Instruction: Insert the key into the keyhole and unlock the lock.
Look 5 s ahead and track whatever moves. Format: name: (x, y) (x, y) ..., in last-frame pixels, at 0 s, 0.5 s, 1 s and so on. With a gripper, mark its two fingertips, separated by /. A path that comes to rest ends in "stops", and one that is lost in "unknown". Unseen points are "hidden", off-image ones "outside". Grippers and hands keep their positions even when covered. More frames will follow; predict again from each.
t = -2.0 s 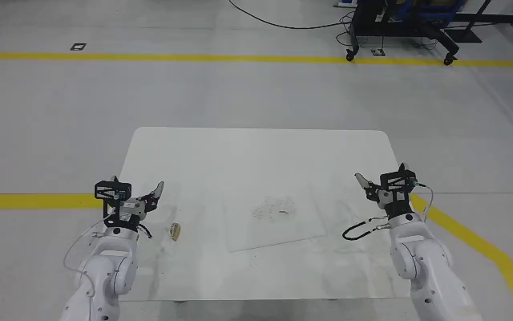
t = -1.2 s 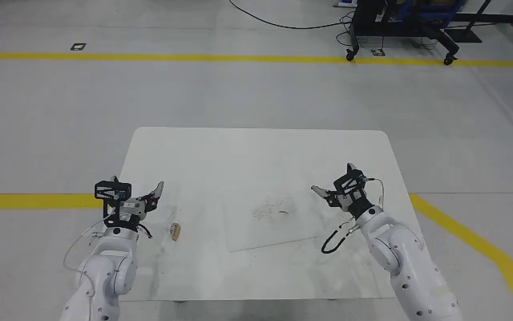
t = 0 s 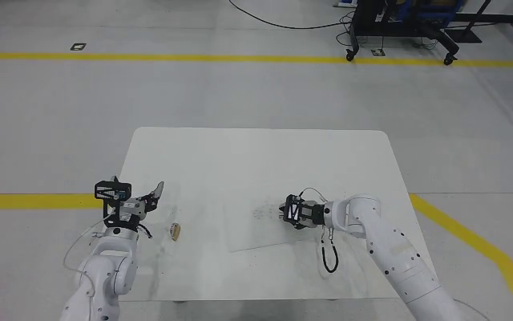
small metal key: (284, 213) (282, 209) (286, 204) (293, 198) (286, 193) (279, 188) (270, 182) (261, 175) stops
robot's left gripper: (115, 179)/(167, 185) (115, 179)/(167, 185) (115, 179)/(167, 185) (115, 179)/(167, 185) (164, 162)/(203, 178) (186, 168)/(206, 179) (235, 180)/(231, 192) (247, 182)/(249, 189) (248, 183)/(251, 187) (249, 179)/(259, 193) (249, 176)/(254, 183)
robot's right gripper: (279, 218)/(281, 207) (278, 207)/(278, 206) (278, 204)/(278, 204) (289, 194)/(290, 194) (283, 185)/(283, 184) (281, 180)/(281, 180) (261, 167)/(261, 167) (262, 167)/(262, 167) (259, 168)/(259, 168) stops

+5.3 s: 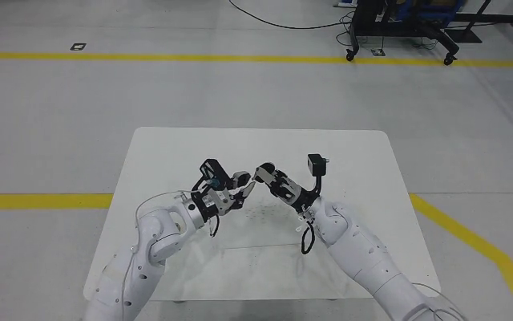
small metal key: (257, 175) (256, 173) (256, 172) (255, 171) (253, 171) (252, 173) (249, 170) (238, 161) (239, 182) (248, 196) (258, 206)
robot's left gripper: (251, 177)/(256, 185) (249, 174)/(253, 178) (225, 157)/(251, 192) (237, 166)/(239, 183) (244, 171)/(245, 178) (250, 177)/(251, 178) (250, 176)/(251, 176) (232, 162)/(232, 162) (233, 179)/(233, 179) (250, 206)/(250, 206) (257, 210)/(257, 210)
robot's right gripper: (257, 168)/(257, 168) (256, 169)/(256, 169) (258, 167)/(258, 166) (257, 166)/(257, 166) (256, 166)/(256, 166) (254, 168)/(254, 167) (253, 172)/(253, 171) (261, 188)/(257, 165) (255, 210)/(257, 172) (269, 219)/(264, 195) (262, 212)/(260, 201)

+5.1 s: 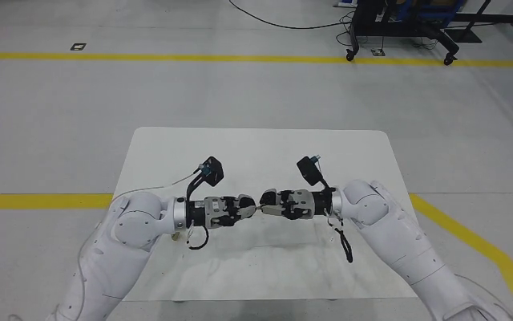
small metal key: (260, 208) (269, 197) (278, 188) stops
robot's left gripper: (257, 209)/(257, 210) (256, 207)/(257, 208) (243, 188)/(255, 221) (187, 178)/(217, 213) (155, 221)/(195, 245) (164, 226)/(196, 241) (169, 229)/(189, 237) (177, 234)/(177, 234) (177, 232)/(181, 233) (175, 227)/(188, 232) (181, 231)/(182, 232)
robot's right gripper: (262, 212)/(260, 202) (260, 206)/(260, 206) (282, 187)/(282, 187) stops

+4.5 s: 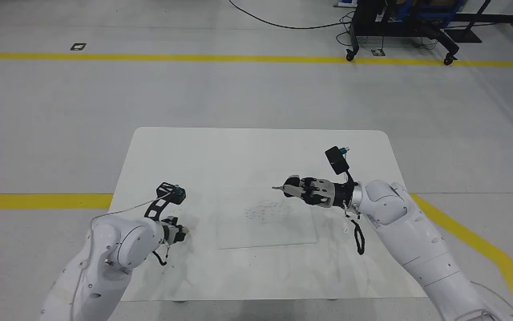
small metal key: (279, 188) (279, 188) (279, 188) (279, 188) (272, 181) (260, 170) (248, 159) (245, 159) (243, 163) (246, 173) (250, 181)
brass padlock: (181, 231) (180, 233) (180, 234) (182, 235) (191, 226) (204, 209) (216, 192) (222, 185) (226, 181) (234, 175) (241, 170)
robot's left gripper: (175, 227)/(188, 232) (181, 231)/(182, 232) (182, 233)/(183, 233) (182, 235)/(183, 235) (196, 210)/(197, 210) (223, 186)/(224, 186) (222, 178)/(222, 178) (229, 177)/(229, 176) (232, 173)/(232, 172) (243, 170)/(243, 169) (248, 167)/(248, 167)
robot's right gripper: (282, 187)/(282, 187) (282, 187)/(282, 187) (282, 187)/(282, 187) (282, 187)/(282, 187) (282, 187)/(282, 187) (281, 187)/(281, 187) (254, 161)/(254, 161) (249, 157)/(249, 157) (254, 157)/(254, 157) (240, 182)/(240, 181) (247, 182)/(247, 182)

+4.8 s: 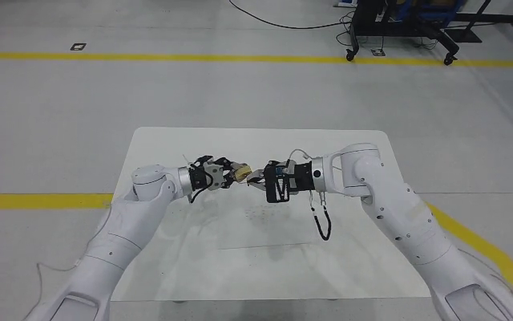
small metal key: (249, 181) (250, 181) (252, 181) (254, 181) (254, 181) (255, 179) (256, 179) (255, 178) (254, 176) stops
robot's right gripper: (247, 182)/(247, 182) (247, 181)/(247, 180) (257, 180)/(256, 179) (257, 179)/(257, 179) (257, 180)/(257, 179) (258, 178)/(258, 178) (256, 179)/(256, 179) (258, 190)/(251, 163) (263, 203)/(251, 151) (254, 194)/(254, 183) (256, 184)/(256, 184)

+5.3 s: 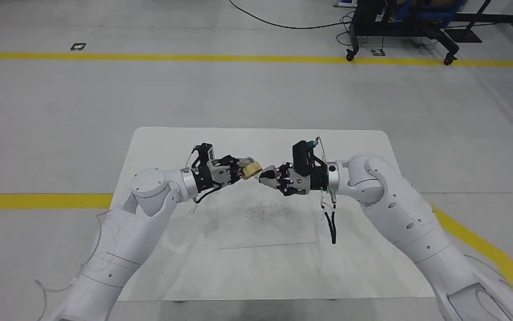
small metal key: (256, 175) (245, 169) (243, 164) (244, 165) (246, 167) (248, 167) (255, 160) (261, 160) (258, 178) (255, 199) (252, 220)
brass padlock: (249, 168) (239, 161) (236, 157) (238, 159) (240, 160) (240, 160) (245, 157) (248, 158) (248, 170) (248, 189) (248, 208)
robot's left gripper: (254, 162)/(254, 162) (243, 155)/(243, 155) (239, 151)/(238, 151) (240, 153)/(240, 152) (243, 155)/(243, 154) (243, 155)/(243, 155) (244, 154)/(244, 154) (244, 155)/(244, 155) (255, 175)/(255, 174) (252, 204)/(253, 204) (233, 203)/(265, 187)
robot's right gripper: (258, 179)/(258, 179) (257, 182)/(258, 163) (250, 202)/(258, 149) (245, 177)/(250, 158) (245, 177)/(248, 161) (247, 166)/(247, 164) (256, 156)/(256, 155) (258, 164)/(267, 146) (321, 148)/(342, 121) stops

